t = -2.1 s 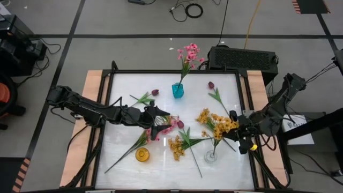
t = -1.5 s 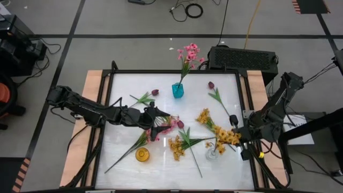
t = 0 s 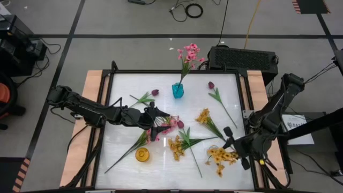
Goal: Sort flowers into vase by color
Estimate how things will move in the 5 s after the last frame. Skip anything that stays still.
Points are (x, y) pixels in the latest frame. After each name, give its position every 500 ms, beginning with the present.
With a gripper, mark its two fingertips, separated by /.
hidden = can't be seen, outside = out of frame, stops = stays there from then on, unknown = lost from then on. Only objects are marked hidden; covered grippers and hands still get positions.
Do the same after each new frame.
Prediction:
yellow flower bunch: (212, 127) (212, 127) (212, 127) (212, 127) (212, 127) (212, 127) (213, 125) (213, 121) (212, 116) (213, 113) (214, 110)
robot's left gripper: (170, 115)/(171, 127) (170, 115)/(171, 127) (170, 115)/(171, 127) (170, 116)/(171, 128) (171, 120)/(172, 132) (171, 125)/(172, 136) (171, 124)/(172, 135) (171, 124)/(172, 135) (174, 121)/(175, 133) (182, 110)/(184, 123) (201, 110)/(202, 125)
robot's right gripper: (220, 158)/(218, 153) (227, 153)/(222, 144) (223, 129)/(225, 122) (219, 130)/(221, 123) (215, 128)/(218, 122) (213, 131)/(216, 124) (215, 128)/(218, 124) (216, 123)/(216, 123) (217, 111)/(217, 111) (225, 102)/(225, 102) (218, 109)/(218, 109)

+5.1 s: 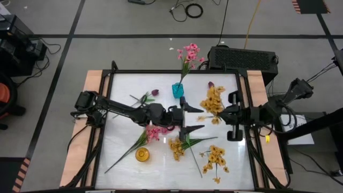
yellow flower bunch: (214, 109) (210, 111) (205, 112) (203, 111) (202, 110) (206, 106) (208, 105) (209, 107) (210, 110) (221, 109) (231, 110)
robot's left gripper: (204, 111)/(204, 126) (211, 116)/(210, 130) (213, 117)/(212, 129) (213, 120)/(212, 124) (212, 122)/(212, 123) (204, 118)/(204, 119) (196, 116)/(196, 117) (196, 117)/(196, 118) (195, 117)/(196, 118) (194, 121)/(194, 129) (193, 122)/(194, 132)
robot's right gripper: (217, 111)/(217, 111) (211, 115)/(211, 115) (208, 114)/(208, 114) (207, 115)/(207, 115) (206, 116)/(206, 115) (214, 117)/(213, 109) (205, 119)/(205, 106) (202, 120)/(202, 108) (202, 111)/(202, 111) (216, 107)/(216, 107) (228, 119)/(228, 118)

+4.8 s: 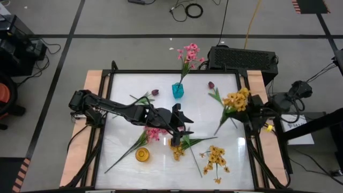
yellow flower bunch: (231, 107) (230, 115) (230, 120) (230, 125) (229, 127) (228, 129) (226, 135) (223, 142) (219, 139) (223, 136) (221, 137)
robot's left gripper: (193, 122)/(194, 132) (193, 122)/(194, 131) (191, 127)/(192, 137) (190, 126)/(192, 137) (191, 124)/(192, 134) (191, 124)/(192, 135) (191, 124)/(192, 135) (190, 125)/(192, 135) (187, 125)/(189, 135) (184, 131)/(186, 140) (185, 130)/(187, 139)
robot's right gripper: (226, 114)/(226, 114) (225, 122)/(225, 122) (226, 126)/(226, 126) (225, 128)/(225, 128) (224, 131)/(224, 131) (224, 133)/(224, 133) (222, 137)/(222, 137) (221, 145)/(221, 140) (227, 146)/(225, 135) (233, 145)/(229, 133) (232, 153)/(228, 141)

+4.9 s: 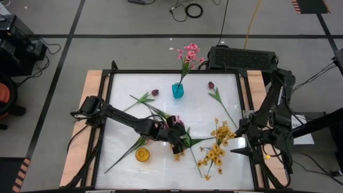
yellow flower bunch: (187, 144) (187, 144) (187, 144) (187, 144) (187, 144) (187, 144) (187, 144) (187, 142) (187, 139) stops
dark red tulip: (188, 144) (188, 144) (188, 144) (188, 144) (188, 144) (188, 144) (188, 144) (189, 141) (191, 138) (193, 135) (193, 135)
robot's left gripper: (185, 130)/(187, 139) (185, 131)/(187, 139) (186, 136)/(187, 145) (189, 140)/(189, 148) (185, 139)/(185, 147) (189, 143)/(189, 150) (192, 145)/(190, 150) (193, 142)/(191, 146) (190, 133)/(190, 134) (189, 134)/(189, 135) (188, 133)/(189, 142)
robot's right gripper: (231, 151)/(227, 139) (231, 150)/(228, 139) (236, 129)/(236, 121) (237, 113)/(237, 108) (238, 115)/(238, 111) (236, 114)/(236, 110) (236, 115)/(236, 111) (236, 115)/(236, 111) (236, 116)/(236, 112) stops

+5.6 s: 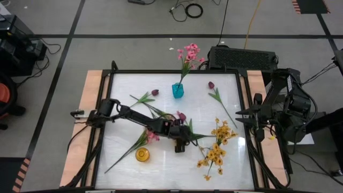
yellow flower bunch: (187, 137) (185, 133) (168, 129) (153, 127) (160, 118) (174, 107) (181, 105) (181, 106) (180, 111) stops
robot's left gripper: (187, 134)/(188, 141) (182, 135)/(182, 135) (165, 129)/(165, 130) (151, 128)/(151, 129) (157, 116)/(157, 117) (172, 105)/(172, 106) (175, 103)/(175, 104) (175, 106)/(175, 106) (176, 109)/(176, 110) (176, 110)/(176, 111) (175, 104)/(177, 113)
robot's right gripper: (236, 118)/(236, 114) (236, 118)/(236, 114) (235, 119)/(235, 114) (233, 115)/(234, 110) (231, 112)/(232, 107) (220, 114)/(222, 108) (196, 109)/(198, 101) (186, 108)/(189, 100) (183, 112)/(184, 104) (182, 110)/(182, 108) (183, 112)/(183, 112)

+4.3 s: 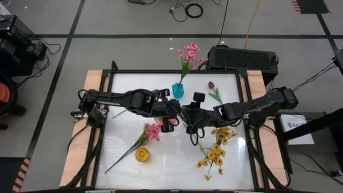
yellow flower bunch: (179, 112) (179, 112) (185, 107) (206, 94) (204, 101) (203, 107) (201, 111) (199, 109) (201, 108) (207, 109) (212, 110)
robot's left gripper: (176, 110)/(176, 111) (176, 108)/(176, 112) (170, 96)/(174, 109) (163, 94)/(169, 107) (178, 98)/(184, 112) (194, 101)/(199, 114) (201, 110)/(203, 124) (203, 107)/(203, 117) (203, 110)/(203, 114) (194, 110)/(194, 114) (200, 108)/(201, 119)
robot's right gripper: (182, 111)/(183, 106) (182, 111)/(182, 111) (187, 109)/(187, 109) (211, 96)/(211, 96) (212, 94)/(212, 94) (202, 103)/(202, 103) (191, 114)/(191, 114) (190, 110)/(190, 110) (191, 113)/(191, 113) (201, 112)/(201, 112) (205, 114)/(205, 114)

